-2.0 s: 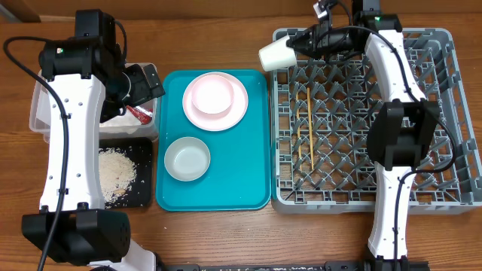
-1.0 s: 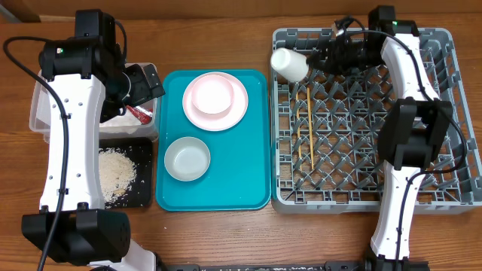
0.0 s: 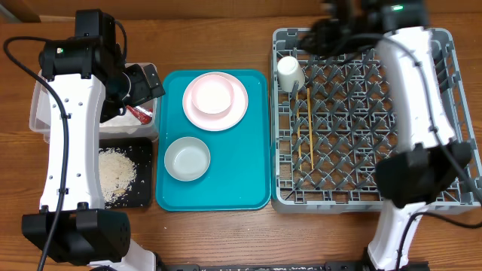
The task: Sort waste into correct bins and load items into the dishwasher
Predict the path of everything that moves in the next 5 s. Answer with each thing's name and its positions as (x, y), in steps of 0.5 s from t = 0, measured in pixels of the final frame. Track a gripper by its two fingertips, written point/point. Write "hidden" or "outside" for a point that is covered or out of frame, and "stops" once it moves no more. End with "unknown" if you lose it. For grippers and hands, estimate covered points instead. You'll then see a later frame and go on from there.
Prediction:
pink bowl: (212, 95) (212, 95) (212, 95) (212, 95) (213, 87) (284, 59) (286, 71) (288, 83) (291, 94) (295, 101) (300, 107)
robot's right gripper: (298, 48)/(305, 48) (207, 93)/(215, 88) (201, 106)/(212, 100) (206, 115)/(208, 114) (204, 105)/(204, 105) (275, 59)/(275, 59) (312, 70)/(312, 70) (287, 85)/(287, 85) (290, 88)/(290, 88) (308, 82)/(311, 91) (340, 74)/(343, 91)

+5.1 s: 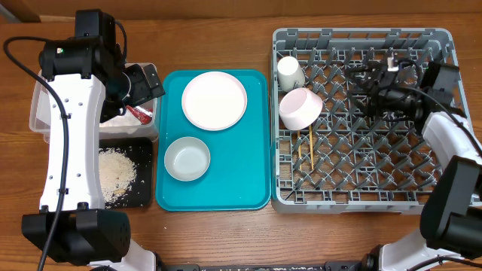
pale grey-green bowl: (187, 159) (187, 159) (189, 159) (195, 158) (220, 144) (279, 132) (301, 142) (294, 152) stops
robot's right gripper: (344, 73)/(347, 92) (248, 110)/(273, 105) (176, 189)/(199, 159) (191, 184)/(197, 171) (192, 169)/(192, 168) (288, 133)/(288, 133) (296, 135)/(296, 135) (292, 143)/(292, 143) (315, 131)/(316, 139) (320, 108)/(326, 125) (265, 137)/(293, 135)

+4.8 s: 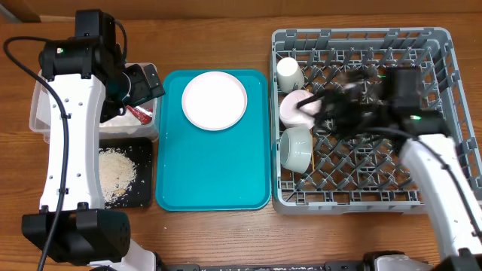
pale grey-green bowl: (296, 149) hidden (308, 154) stops
pink plate: (215, 101) (215, 101) (215, 101) (215, 101) (215, 101) (218, 105) (224, 124) (225, 131) (225, 131) (226, 131) (221, 136)
robot's right gripper: (296, 108)/(314, 121) (267, 158)/(302, 149) (259, 118)/(295, 109) (229, 94)/(263, 84) (216, 110)/(240, 98) (208, 139)/(225, 128) (190, 168)/(208, 152) (198, 149)/(223, 127) (217, 127)/(217, 127) (206, 149)/(206, 149) (194, 164)/(194, 164)

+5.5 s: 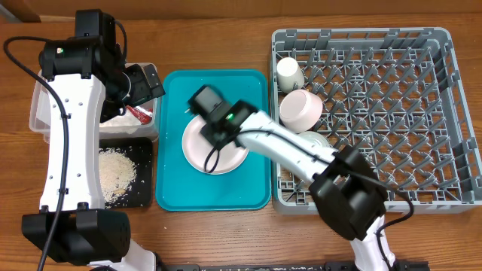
pink plate: (215, 142) (216, 142) (216, 142) (214, 146) (211, 150) (209, 154) (240, 101) (336, 58) (352, 66) (349, 67) (340, 73)
robot's right gripper: (218, 132)/(227, 123) (244, 119)/(256, 111) (242, 127)/(253, 120) (234, 137)/(241, 131) (234, 138)/(241, 133) (235, 134)/(235, 134) (276, 82)/(276, 82) (375, 65)/(375, 65) (387, 79)/(387, 79) (381, 80)/(381, 80) (365, 73)/(370, 74)

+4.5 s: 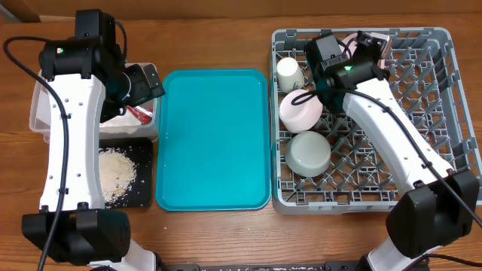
pink plate: (349, 67) (340, 73) (336, 77) stops
robot's right gripper: (381, 80)/(381, 80) (365, 73)/(370, 74) (350, 56)/(371, 56) (282, 69)/(321, 62) (278, 71)/(317, 64) (281, 65)/(322, 58) (371, 73)/(431, 69) (373, 155)/(416, 152) (352, 147)/(385, 145) (343, 152)/(378, 152) (343, 152)/(378, 152)

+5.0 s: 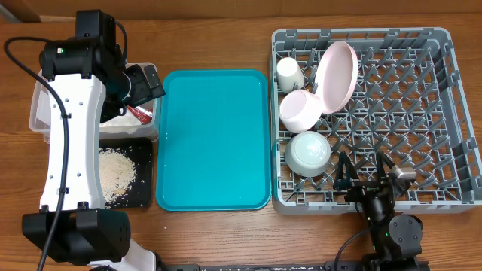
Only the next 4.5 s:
robot's left gripper: (123, 112)/(160, 94) (122, 110)/(159, 91) (92, 136)/(137, 116) (117, 162)/(156, 152) (125, 155)/(161, 150) (135, 159)/(174, 159) stops

